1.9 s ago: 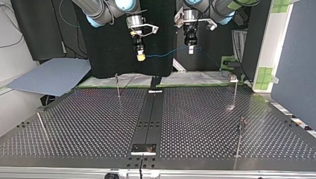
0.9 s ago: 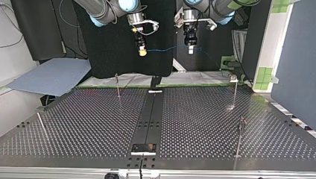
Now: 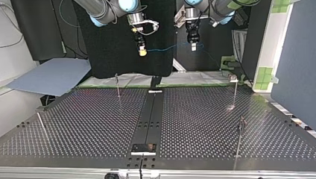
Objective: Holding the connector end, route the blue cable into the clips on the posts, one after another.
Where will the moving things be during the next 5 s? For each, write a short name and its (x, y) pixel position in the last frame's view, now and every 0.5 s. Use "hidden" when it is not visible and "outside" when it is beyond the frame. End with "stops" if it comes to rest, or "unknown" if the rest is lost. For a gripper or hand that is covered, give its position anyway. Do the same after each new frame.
blue cable: (191, 44) (191, 45) (192, 48) (194, 52) (197, 60) (201, 69) (206, 78) (213, 86) (223, 93) (230, 99) (233, 106)
robot's left gripper: (193, 48) (194, 50) (198, 54) (200, 55) (201, 65) (213, 71) (220, 83) (229, 90) (242, 96) (250, 103) (257, 113)
robot's right gripper: (143, 51) (142, 53) (141, 60) (146, 67) (148, 70) (150, 75) (157, 85) (161, 90) (169, 93) (177, 100) (178, 105)

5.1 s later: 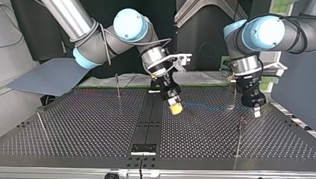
blue cable: (234, 107) (235, 110) (235, 113) (237, 116) (238, 120) (239, 123) (238, 125) (237, 126) (237, 126) (235, 125) (231, 124)
robot's left gripper: (256, 114) (257, 117) (258, 121) (260, 126) (259, 128) (262, 136) (260, 137) (261, 141) (259, 140) (261, 140) (256, 132)
robot's right gripper: (178, 107) (178, 109) (174, 112) (179, 112) (178, 113) (178, 116) (169, 121) (165, 124) (164, 127) (162, 126) (160, 127)

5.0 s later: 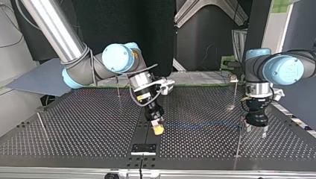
robot's left gripper: (256, 132) (243, 114) (249, 112) (258, 111) (249, 110) (240, 111) (243, 110) stops

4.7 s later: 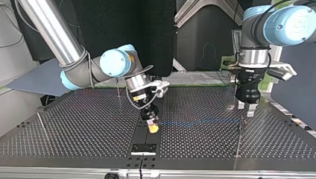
blue cable: (228, 119) (228, 118) (228, 118) (231, 118) (233, 121) stops
robot's left gripper: (245, 109) (242, 110) (226, 108) (225, 114) (221, 113) (221, 121) (221, 124) (222, 125) stops
robot's right gripper: (155, 125) (155, 125) (157, 124) (163, 124) (168, 126) (170, 125) (170, 125) stops

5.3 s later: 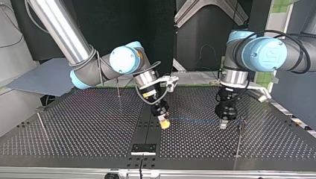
blue cable: (233, 121) (228, 115) (228, 114) (226, 113) (225, 109) (223, 110) (220, 110) (218, 110) (216, 109) (214, 105) (210, 105)
robot's left gripper: (222, 125) (209, 116) (200, 110) (192, 105) (185, 97) (178, 85) (173, 82) (166, 79) (160, 73) (156, 74) (146, 70)
robot's right gripper: (166, 121) (161, 113) (161, 106) (155, 103) (151, 95) (146, 87) (140, 79) (130, 71) (126, 63) (121, 63) (116, 60)

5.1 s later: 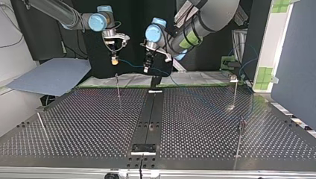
blue cable: (209, 105) (204, 106) (202, 106) (200, 105) (199, 107) (197, 104) (194, 108) (192, 107) (192, 102) stops
robot's left gripper: (145, 70) (142, 62) (138, 63) (134, 64) (130, 65) (132, 67) (132, 67) (130, 70) (126, 70) (125, 72) (125, 73)
robot's right gripper: (116, 60) (109, 59) (105, 59) (99, 62) (103, 62) (99, 62) (98, 64) (95, 66) (93, 66) stops

